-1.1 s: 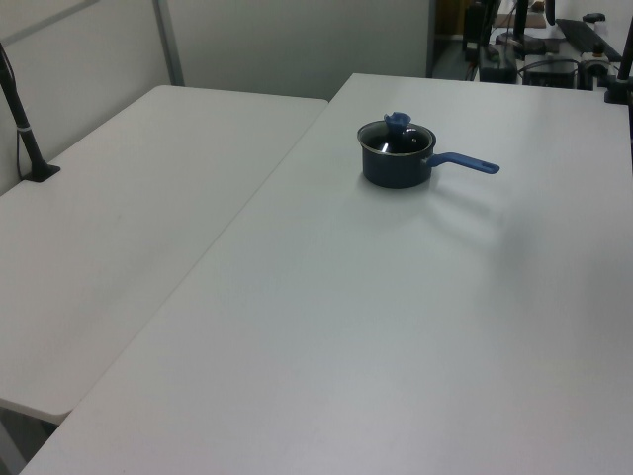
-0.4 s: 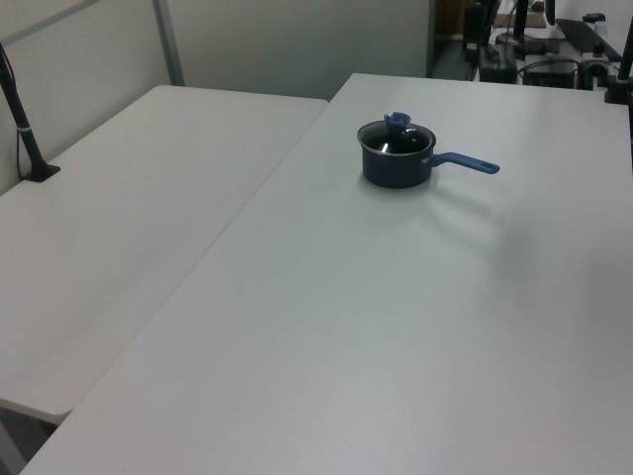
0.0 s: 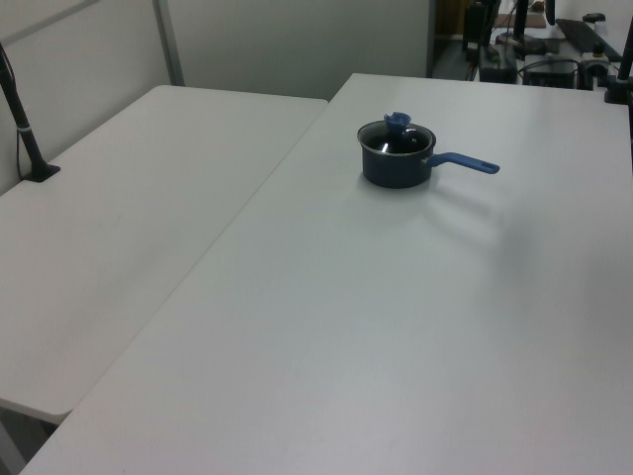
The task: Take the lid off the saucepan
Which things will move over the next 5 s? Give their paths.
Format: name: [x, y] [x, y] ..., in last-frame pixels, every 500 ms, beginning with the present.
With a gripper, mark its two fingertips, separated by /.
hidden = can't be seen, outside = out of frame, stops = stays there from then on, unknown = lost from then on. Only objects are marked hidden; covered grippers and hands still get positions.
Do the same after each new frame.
glass lid with blue knob: [396, 136] [396, 136] [396, 136] [396, 136] [396, 136] [397, 135] [397, 124] [470, 99] [558, 117] [537, 166] [509, 193]
gripper: [483, 47]/[472, 62] [459, 66]/[435, 80] [438, 87]/[407, 92] [420, 109]/[387, 112] [414, 121]/[381, 125] [409, 128]/[385, 132] [405, 120]/[384, 122] [471, 89]/[457, 97] [560, 109]/[558, 116] [539, 156]/[538, 167] [516, 179]/[513, 193]

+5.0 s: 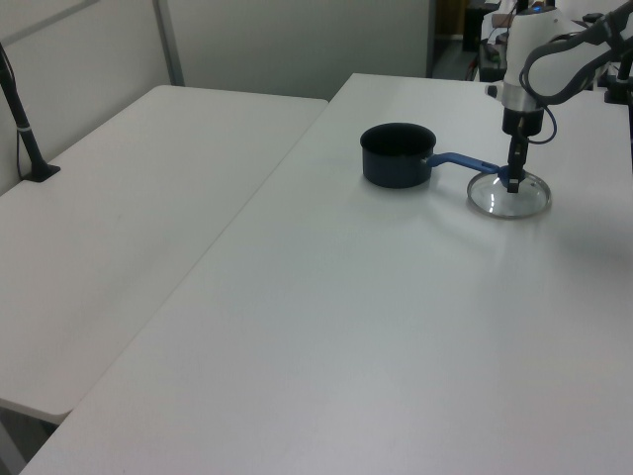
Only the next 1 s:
gripper: [515, 180]/[513, 193] [526, 146]/[521, 162] [536, 56]/[522, 67]

